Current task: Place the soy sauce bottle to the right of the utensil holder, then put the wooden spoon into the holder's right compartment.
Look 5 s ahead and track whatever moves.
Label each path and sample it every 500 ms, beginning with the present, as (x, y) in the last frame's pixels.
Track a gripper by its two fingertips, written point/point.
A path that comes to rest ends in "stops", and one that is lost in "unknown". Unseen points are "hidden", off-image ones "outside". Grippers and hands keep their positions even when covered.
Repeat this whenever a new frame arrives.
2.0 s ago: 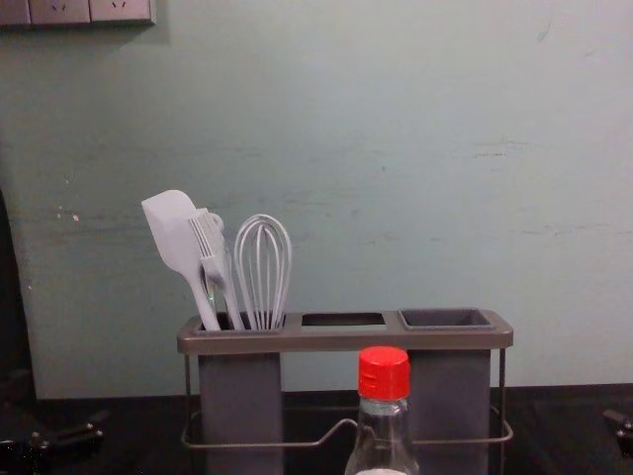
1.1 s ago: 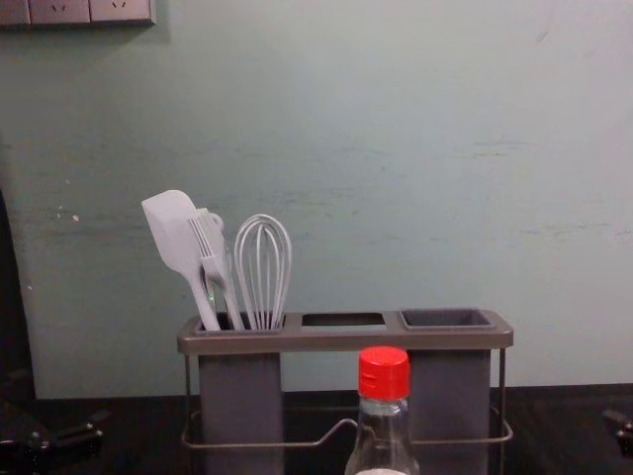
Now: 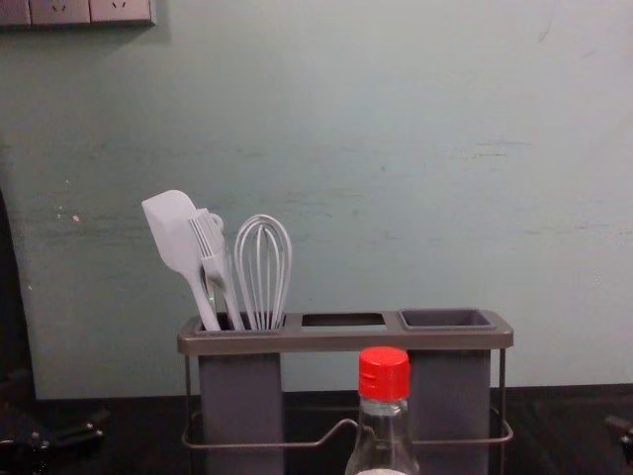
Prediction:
robot's right gripper: (616, 429)/outside outside/(631, 455) outside outside outside outside outside outside outside outside outside

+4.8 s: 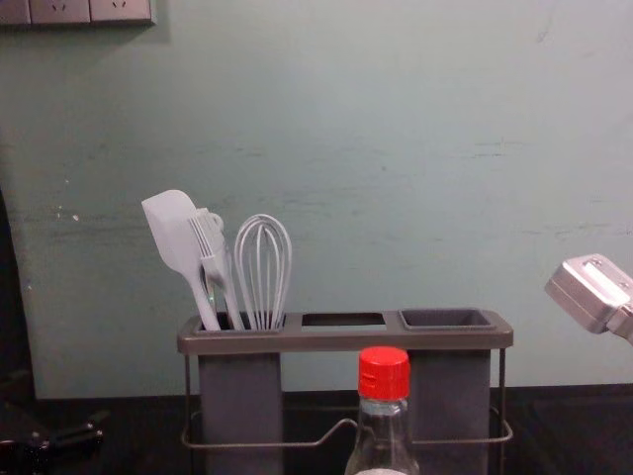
wooden spoon: hidden hidden (552, 465) (580, 416) (583, 364) (586, 312) (585, 302) (571, 290) (512, 238) (476, 215) (439, 192)
robot's right gripper: outside outside outside (510, 394)/(565, 352) (510, 262)/(574, 209) (507, 238)/(575, 181) (507, 238)/(575, 181) (499, 229)/(567, 174) (429, 149)/(490, 102) (388, 102)/(443, 57) (371, 94)/(426, 51)

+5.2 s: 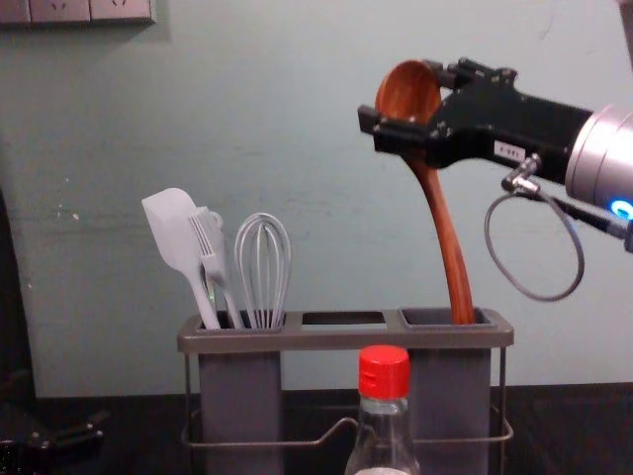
wooden spoon: (430, 199) (430, 266) (435, 310) (437, 330) (432, 345) (425, 348) stops
robot's right gripper: (366, 118)/(420, 75) (365, 187)/(417, 142) (373, 231)/(425, 186) (378, 245)/(430, 200) (382, 244)/(444, 193) (383, 241)/(446, 190) (393, 232)/(456, 180) (432, 220)/(497, 163) (429, 248)/(497, 190) (393, 281)/(461, 223) (363, 302)/(435, 265)

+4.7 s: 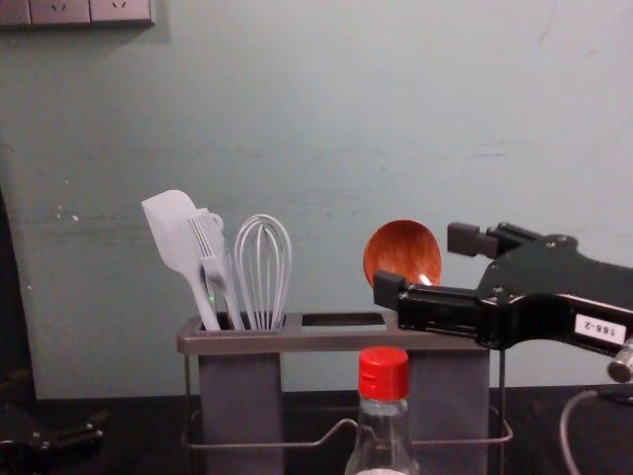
soy sauce bottle with red cap: (383, 426) (383, 426) (383, 426) (383, 426) (383, 426) (383, 426) (383, 426) (384, 421) (463, 400) (554, 386) (593, 386)
robot's right gripper: (381, 288)/(452, 237) (351, 316)/(423, 281) (327, 355)/(399, 317) (317, 373)/(390, 332) (316, 384)/(389, 345) (313, 391)/(387, 350) (319, 387)/(381, 353) (337, 378)/(366, 362) (413, 302)/(441, 289) (511, 295)/(538, 283) (566, 293)/(593, 283)

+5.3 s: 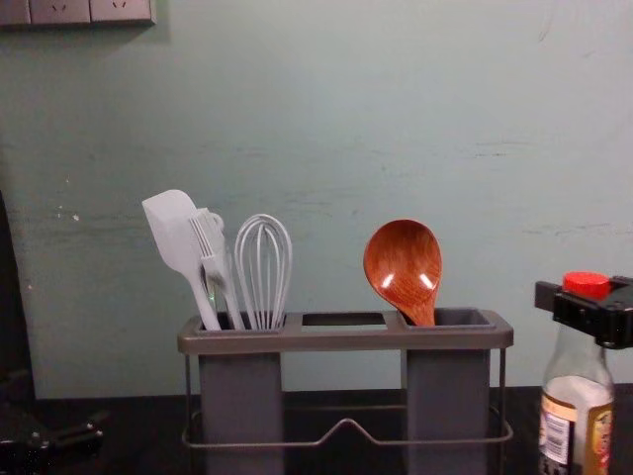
wooden spoon: (425, 348) (425, 348) (425, 348) (428, 348) (438, 346) (432, 348) stops
soy sauce bottle with red cap: (579, 385) (553, 389) (545, 392) (544, 396) stops
robot's right gripper: (542, 294)/(568, 285) (519, 301)/(545, 293) (511, 308)/(537, 299) (506, 316)/(538, 305) (498, 280)/(563, 261) (500, 274)/(569, 255) (539, 251)/(612, 233) (593, 316)/outside (623, 444)/outside outside outside

